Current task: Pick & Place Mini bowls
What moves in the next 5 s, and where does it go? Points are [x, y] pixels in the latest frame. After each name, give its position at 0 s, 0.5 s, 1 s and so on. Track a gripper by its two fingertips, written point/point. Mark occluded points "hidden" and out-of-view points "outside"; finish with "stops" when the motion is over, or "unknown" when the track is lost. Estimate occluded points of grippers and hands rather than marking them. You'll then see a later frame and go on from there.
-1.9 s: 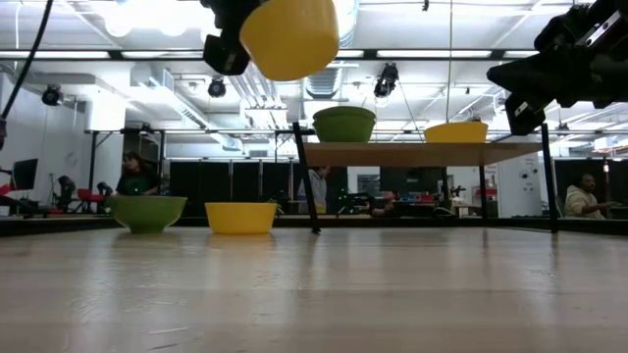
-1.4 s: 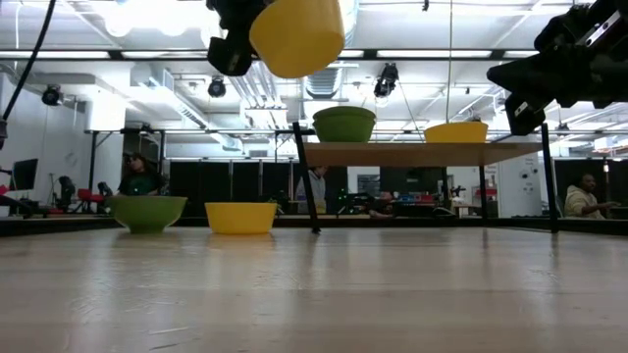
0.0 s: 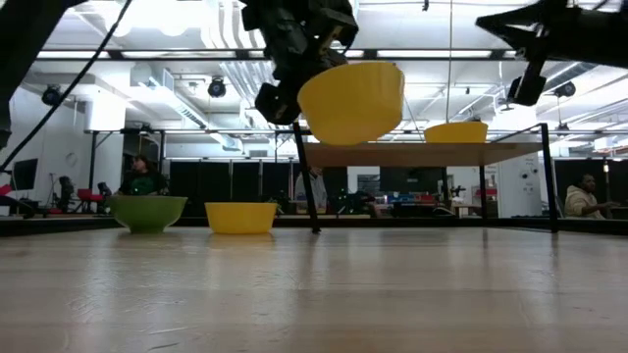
yellow bowl: [351, 103] [363, 109] [375, 116] [359, 112] [344, 98] [349, 93] [357, 77] [366, 54] [384, 46] [407, 47] [425, 51]
robot's left gripper: [325, 123]/[325, 123] [340, 136]/[340, 136] [343, 130]/[343, 130] [329, 135]/[329, 135] [326, 112]/[326, 112] [331, 105]/[331, 105] [340, 85]/[340, 85] [341, 82]/[341, 81] [338, 73]/[341, 57] [318, 43]/[322, 27] [300, 33]/[304, 18]
robot's right gripper: [475, 23]/[475, 23] [460, 63]/[461, 64] [429, 76]/[445, 92] [409, 93]/[424, 106] [401, 76]/[412, 92] [394, 70]/[406, 88] [398, 70]/[406, 83] [406, 77]/[406, 78] [408, 78]/[408, 78] [432, 83]/[432, 83] [456, 67]/[456, 67]

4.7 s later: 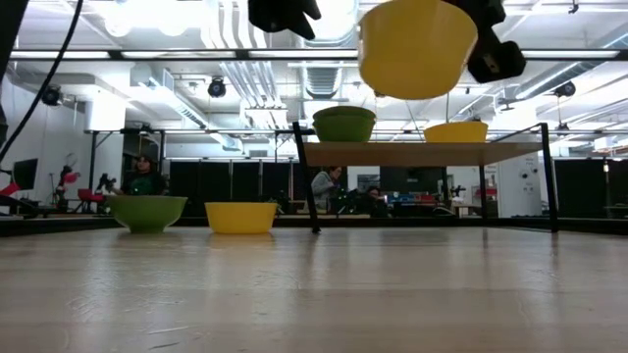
yellow bowl: [416, 48] [431, 54] [446, 59] [452, 73] [452, 92] [452, 111] [455, 122] [460, 126] [460, 127] stops
robot's left gripper: [311, 31]/[315, 14] [297, 39]/[301, 24] [288, 56]/[292, 42] stops
robot's right gripper: [441, 78]/[441, 78] [468, 60]/[468, 60] [477, 55]/[477, 55] [468, 74]/[468, 74] [473, 100]/[473, 100] [476, 114]/[476, 114] [477, 119]/[477, 119] [473, 113]/[485, 116] [474, 104]/[474, 104] [482, 117]/[482, 117] [477, 104]/[477, 104]

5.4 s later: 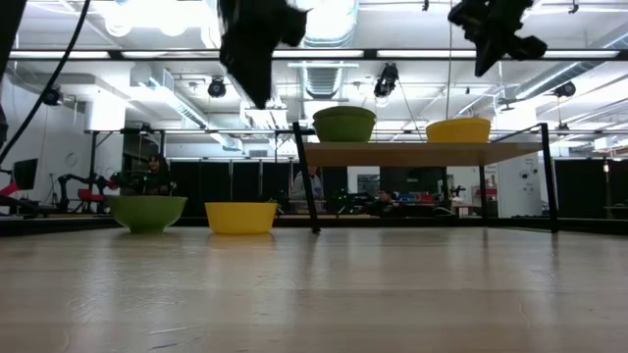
yellow bowl: [240, 218] [240, 218] [240, 218] [237, 218] [230, 217] [231, 170] [239, 92] [247, 15] [256, 6] [238, 51] [229, 87]
robot's left gripper: [263, 107]/[266, 101] [239, 166]/[241, 165] [245, 179]/[248, 179] [223, 205]/[223, 206] [227, 209]/[226, 212] [224, 203]/[224, 203] [227, 99]/[227, 99] outside outside [238, 1]/[238, 1] [226, 44]/[226, 44]
robot's right gripper: [477, 77]/[477, 77] [456, 13]/[456, 13] outside outside outside outside outside outside outside outside [288, 2]/[301, 34]

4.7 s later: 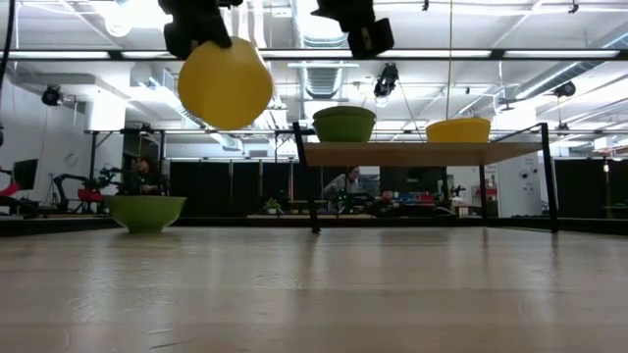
yellow bowl: [225, 83] [233, 90] [240, 96] [259, 93] [269, 80] [273, 61] [293, 42] [333, 32] [401, 46] [439, 81] [452, 114]
robot's left gripper: [228, 40]/[228, 40] [219, 59]/[219, 59] [234, 58]/[234, 58] [249, 61]/[249, 61] [259, 50]/[259, 50] [267, 32]/[264, 24] outside outside stops
robot's right gripper: outside/[314, 7] [286, 30]/[301, 56] [289, 61]/[304, 81] [299, 75]/[315, 93] [305, 80]/[314, 91] [309, 82]/[309, 82] [315, 84]/[315, 84] [357, 72]/[357, 72] [423, 59]/[423, 59] [463, 83]/[463, 83] [477, 112]/[477, 112]

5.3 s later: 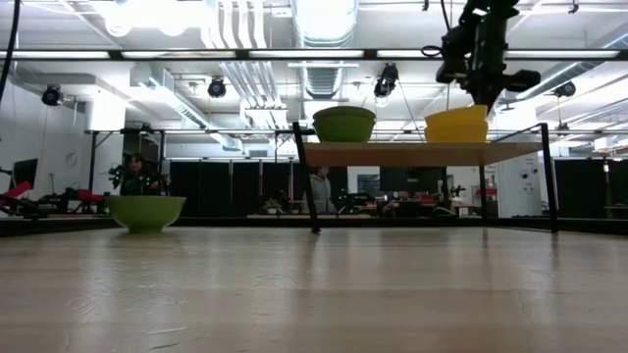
green bowl: [146, 214] [146, 214] [146, 214] [146, 214] [146, 214] [146, 214] [154, 204] [173, 180] [228, 118] [289, 79] [328, 80]
robot's left gripper: outside outside [213, 29]/[212, 18] [164, 144]/[164, 146] [147, 181]/[149, 183] [148, 194]/[149, 199] [147, 208]/[147, 208] [181, 171]/[181, 171] [242, 70]/[242, 70] [301, 45]/[301, 45] [329, 67]/[329, 67]
robot's right gripper: [481, 119]/[481, 119] [477, 114]/[489, 116] [481, 84]/[494, 88] [468, 47]/[479, 54] [454, 34]/[463, 42] [452, 33]/[461, 41] [452, 35]/[461, 43] [452, 36]/[461, 44] [453, 35]/[461, 43] [453, 31]/[459, 38] [456, 20]/[461, 27]

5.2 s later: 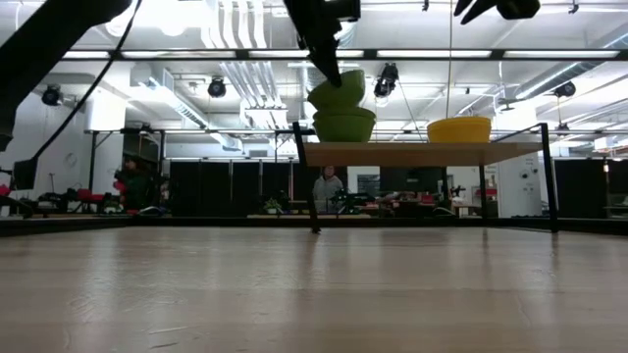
green bowl: [338, 92] [345, 96] [342, 108] stops
robot's left gripper: [337, 78]/[337, 78] [344, 84]/[344, 84] [339, 95]/[339, 96] [339, 96]/[339, 97] [335, 78]/[336, 79] [339, 28]/[340, 26] outside outside [243, 12]/[243, 12] [210, 36]/[210, 36] [184, 35]/[184, 35]
robot's right gripper: [456, 17]/[461, 23] [456, 16]/[461, 23] [456, 17]/[461, 22] [456, 17]/[460, 22] [456, 17]/[460, 22] [458, 28]/[461, 33] [419, 15]/[419, 15] outside [456, 15]/[456, 15] [473, 23]/[473, 23] [503, 21]/[503, 21]

